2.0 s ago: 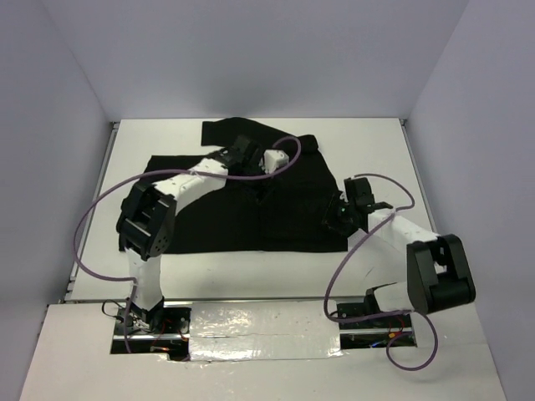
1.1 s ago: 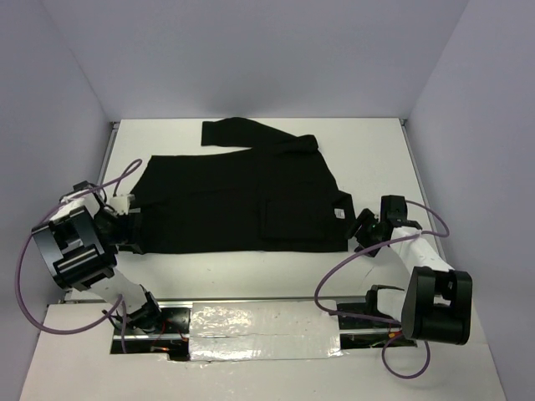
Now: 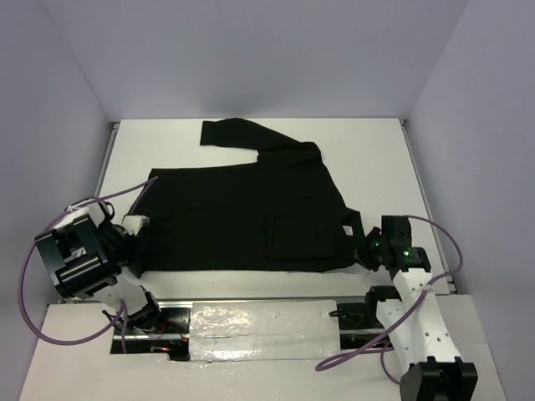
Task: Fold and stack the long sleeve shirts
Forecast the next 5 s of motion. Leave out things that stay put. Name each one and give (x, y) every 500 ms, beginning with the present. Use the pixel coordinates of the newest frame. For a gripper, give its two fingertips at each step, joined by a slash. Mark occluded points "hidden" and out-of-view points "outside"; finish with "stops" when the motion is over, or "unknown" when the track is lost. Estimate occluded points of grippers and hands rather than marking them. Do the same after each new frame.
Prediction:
robot's left gripper: (120, 272)/(140, 276) (88, 154)/(114, 158) (135, 173)/(155, 174) (144, 168)/(164, 170) (161, 169)/(161, 169) (160, 157)/(160, 157) (142, 152)/(156, 154) (155, 171)/(159, 172) (161, 169)/(161, 169) (153, 154)/(158, 154) (105, 163)/(128, 159)
robot's right gripper: (348, 254)/(352, 259) (355, 210)/(369, 221) (330, 147)/(344, 153) (314, 155)/(326, 160) (316, 160)/(318, 161) (317, 155)/(317, 155) (316, 154)/(317, 155) (318, 158)/(321, 159) (322, 164)/(323, 165) (313, 175)/(314, 175) (315, 173)/(316, 174)

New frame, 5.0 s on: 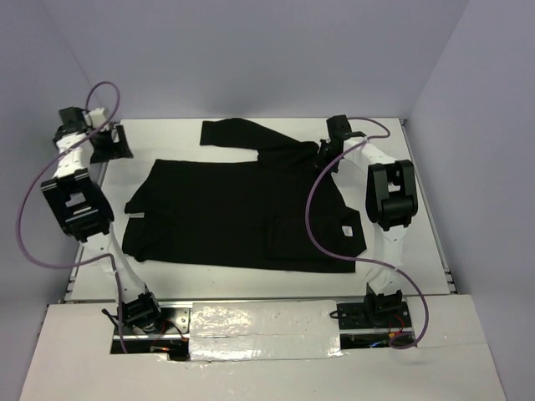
robot's left gripper: (109, 160)/(132, 156) (125, 221)/(140, 218) (123, 216)/(139, 212) (136, 211)/(136, 211) (122, 210)/(122, 210) (117, 226)/(126, 225) (116, 168)/(127, 169) (160, 151)/(171, 153) (161, 158)/(171, 159) (160, 158)/(170, 159) (165, 151)/(176, 153)
robot's right gripper: (315, 173)/(316, 174) (322, 172)/(324, 172) (327, 191)/(328, 191) (329, 192)/(330, 193) (329, 192)/(330, 192) (325, 189)/(330, 191) (307, 129)/(316, 134) (294, 136)/(301, 143) (295, 136)/(301, 145) (296, 142)/(298, 145) (293, 148)/(293, 148)

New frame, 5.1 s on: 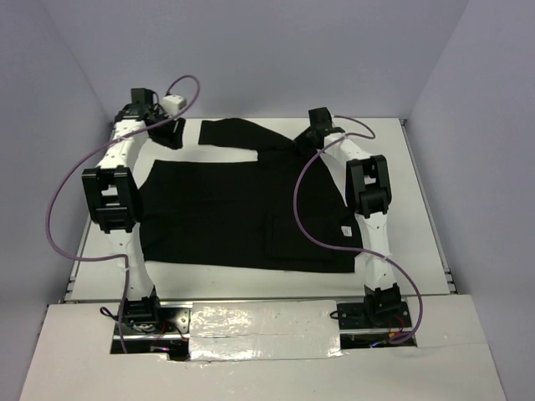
robot's left gripper: (171, 140)/(183, 146) (200, 132)/(211, 148) (201, 133)/(214, 147) (212, 147)/(212, 147) (207, 133)/(213, 136) (188, 145)/(203, 146) (210, 148)/(210, 148) (217, 138)/(217, 138) (214, 118)/(224, 125) (211, 139)/(227, 151) (226, 153)/(226, 153)
robot's right gripper: (291, 149)/(291, 149) (284, 149)/(284, 149) (283, 150)/(283, 150) (283, 147)/(283, 147) (286, 145)/(286, 145) (286, 143)/(286, 143) (285, 145)/(285, 145) (292, 137)/(293, 138) (297, 124)/(312, 134) (296, 149)/(312, 157) (297, 144)/(313, 152)

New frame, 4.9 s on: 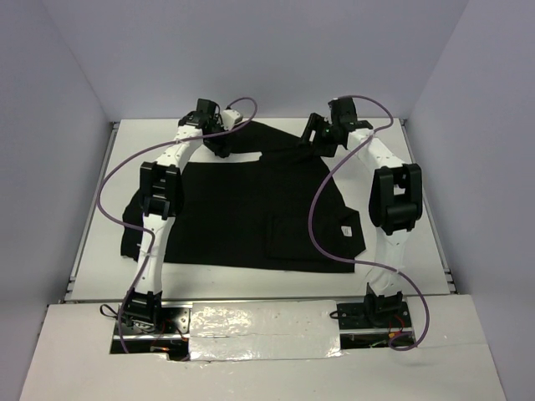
robot's left gripper: (217, 147)/(229, 156) (224, 151)/(224, 151) (225, 117)/(225, 117) (242, 162)/(242, 162) (242, 160)/(242, 160) (241, 171)/(242, 174) (219, 175)/(221, 195) (254, 182)/(252, 197) (257, 175)/(256, 186) (252, 167)/(246, 181) (253, 164)/(248, 179)
robot's right gripper: (297, 146)/(313, 153) (299, 137)/(315, 144) (272, 145)/(285, 153) (247, 147)/(257, 163) (248, 154)/(254, 174) (249, 165)/(249, 165) (257, 167)/(257, 167) (266, 146)/(272, 152) (280, 164)/(288, 167) (276, 170)/(284, 172) (275, 176)/(278, 176)

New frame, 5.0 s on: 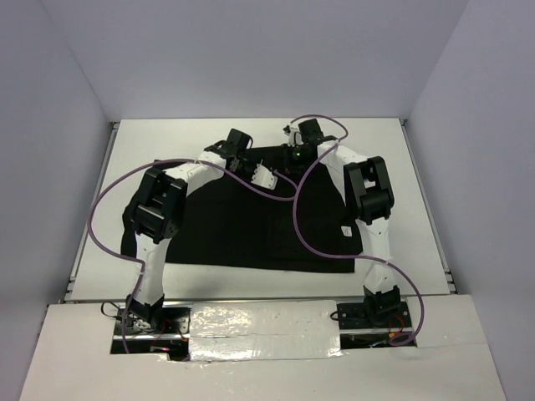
robot's left gripper: (253, 164)/(248, 179) (253, 162)/(249, 178) (257, 154)/(255, 176) (252, 162)/(255, 186) (253, 166)/(263, 188) (253, 179)/(253, 179) (257, 162)/(257, 162) (261, 173)/(261, 173) (254, 168)/(254, 168) (269, 186)/(269, 186) (279, 169)/(279, 169)
robot's right gripper: (276, 177)/(277, 177) (277, 177)/(277, 177) (269, 171)/(269, 171) (264, 165)/(264, 165) (259, 168)/(259, 168) (259, 165)/(259, 165) (294, 154)/(303, 163) (320, 170)/(332, 177) (293, 186)/(306, 181) (314, 173)/(328, 166) (310, 182)/(324, 175)

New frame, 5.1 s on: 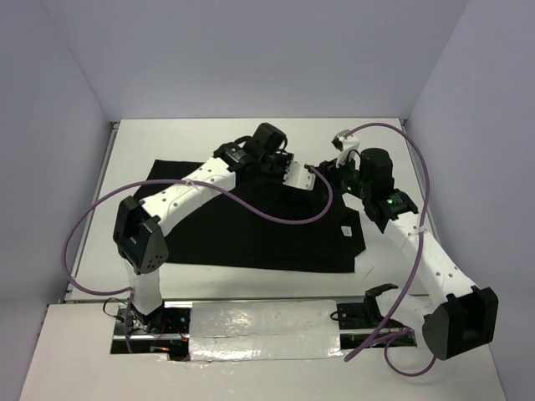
robot's left gripper: (280, 168)/(280, 168) (283, 158)/(283, 158) (285, 157)/(285, 157) (289, 184)/(282, 201) (270, 175)/(271, 187) (240, 160)/(249, 167) (242, 174)/(253, 181) (233, 181)/(244, 188) (230, 179)/(242, 187) (226, 178)/(238, 185) (224, 173)/(239, 182)
robot's right gripper: (309, 182)/(323, 175) (315, 180)/(328, 178) (320, 181)/(333, 181) (328, 185)/(342, 188) (308, 191)/(315, 193) (295, 174)/(303, 178) (296, 182)/(304, 186) (297, 185)/(299, 186) (296, 184)/(296, 184) (304, 175)/(304, 175) (303, 161)/(309, 164)

